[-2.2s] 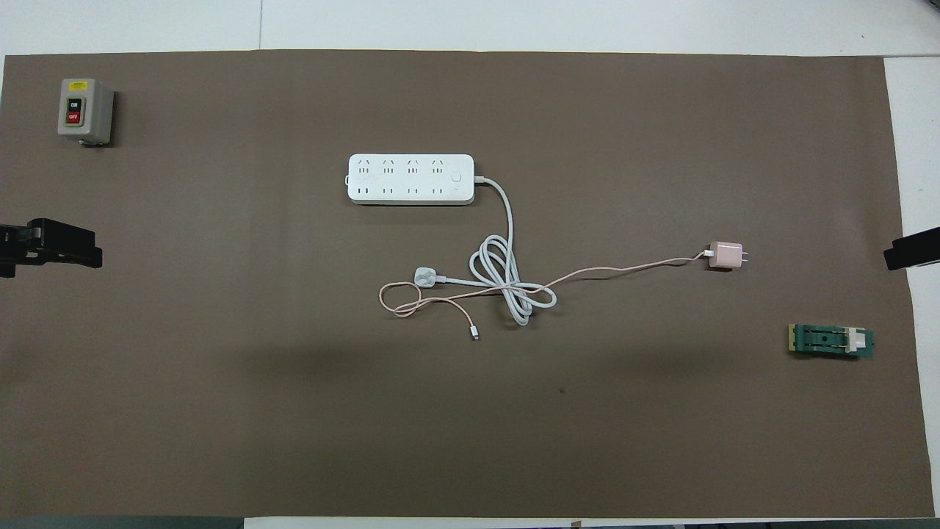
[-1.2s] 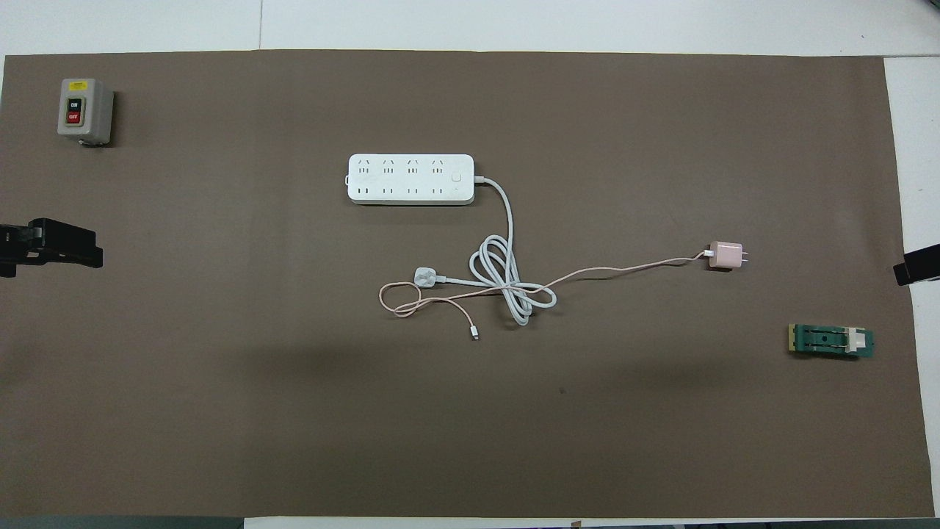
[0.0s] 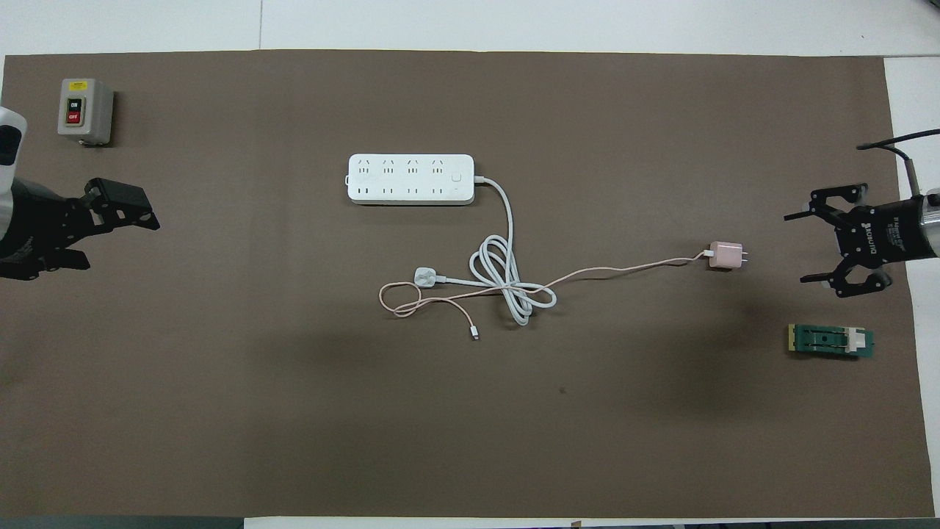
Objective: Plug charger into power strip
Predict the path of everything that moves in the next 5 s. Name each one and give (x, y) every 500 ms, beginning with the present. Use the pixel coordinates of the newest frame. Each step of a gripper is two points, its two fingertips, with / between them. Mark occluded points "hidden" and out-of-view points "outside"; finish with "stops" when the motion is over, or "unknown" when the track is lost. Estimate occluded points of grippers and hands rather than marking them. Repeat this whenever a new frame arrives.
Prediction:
pink charger with cable: (726, 256) (726, 256) (726, 256) (726, 256) (722, 256) (678, 217) (598, 192) (489, 187) (423, 205) (390, 223) (386, 225)
robot's left gripper: (151, 220)/(86, 259) (184, 201)/(141, 259) (190, 208)/(159, 273) (203, 197)/(176, 262) (219, 213)/(188, 261) (226, 216)/(197, 255) (180, 214)/(155, 255) (203, 214)/(173, 249) (217, 212)/(186, 243) (227, 214)/(195, 244) (248, 231)/(222, 254)
robot's right gripper: (802, 276)/(787, 219) (752, 278)/(744, 227) (741, 284)/(733, 234) (730, 279)/(723, 237) (723, 270)/(719, 246) (685, 239)/(682, 214) (607, 203)/(604, 174) (495, 201)/(496, 170) (395, 232)/(397, 200) (386, 243)/(387, 211) (387, 242)/(388, 211)

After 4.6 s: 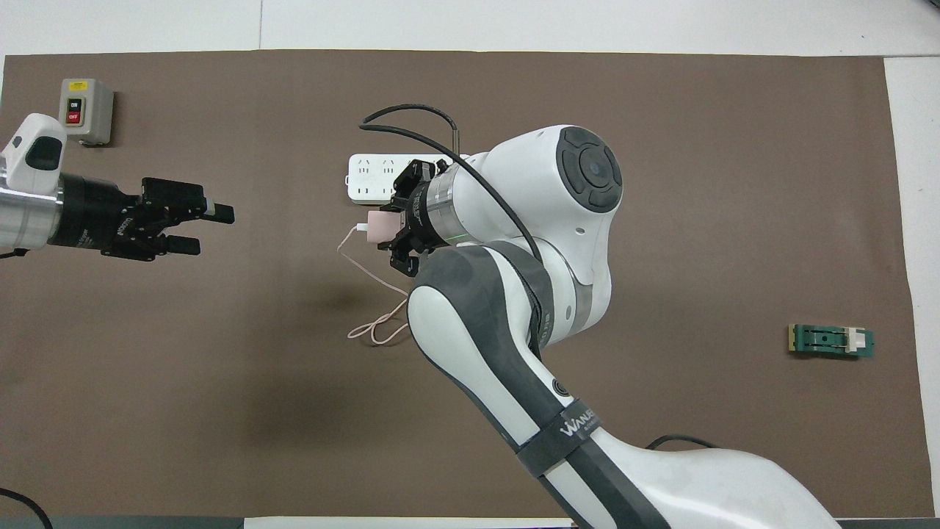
pink charger with cable: (383, 226) (386, 224) (388, 223) (389, 222) (389, 222) (389, 222) (390, 222) (391, 222) (391, 222) (391, 222) (361, 216)
robot's left gripper: (229, 215)/(197, 245) (255, 223)/(237, 246) (268, 190)/(274, 215) (311, 192)/(325, 208) (353, 197)/(365, 213) (353, 207)/(364, 222) (363, 215)/(373, 229) (376, 221)/(383, 233) (386, 225)/(390, 233) (389, 226)/(391, 231) (381, 226)/(383, 229)
robot's right gripper: (386, 243)/(387, 211) (387, 242)/(388, 211) (390, 240)/(391, 209) (392, 239)/(393, 208) (392, 239)/(393, 208) (392, 239)/(393, 207) (392, 239)/(394, 207) (392, 239)/(394, 207) (392, 238)/(394, 207) (392, 238)/(394, 207) (400, 249)/(404, 186)

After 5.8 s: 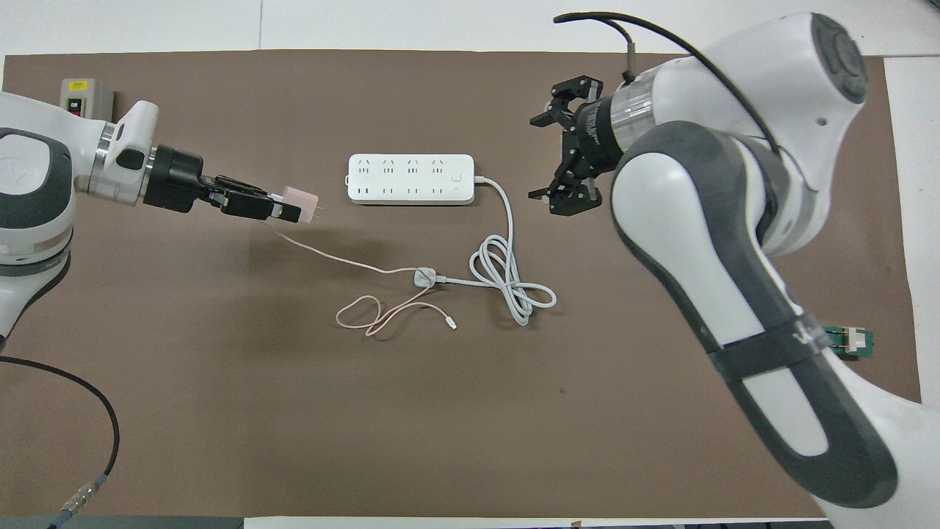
pink charger with cable: (300, 204) (300, 194) (314, 176) (331, 176) (345, 181) (352, 185) (357, 188) (360, 188) (360, 188) (360, 188) hidden
robot's left gripper: (297, 213)/(292, 209) (297, 216)/(291, 203) (312, 181)/(308, 163) (315, 180)/(313, 162) (336, 189)/(335, 171) (342, 195)/(341, 177) (348, 196)/(347, 178) stops
robot's right gripper: (526, 193)/(529, 126) (666, 198)/(641, 131) (789, 202)/(727, 167) (927, 208)/(848, 207) outside/(884, 246) stops

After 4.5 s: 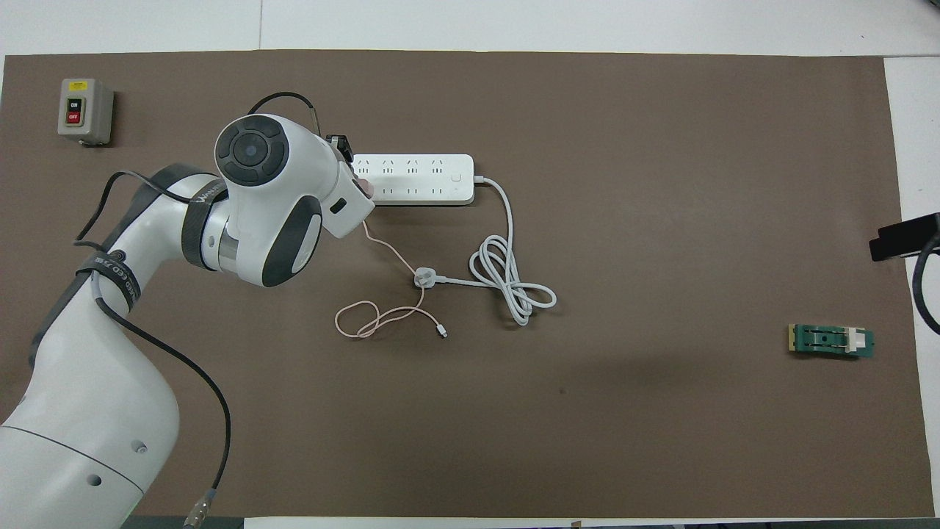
robot's left gripper: (350, 196)/(351, 178) (352, 196)/(352, 178) (352, 195)/(352, 178) (352, 196)/(353, 178) (359, 203)/(353, 151) (312, 218)/(279, 170) (165, 229)/(99, 211) (130, 232)/(56, 227) (117, 252)/(39, 250) (99, 249)/(20, 252) (112, 239)/(33, 246)

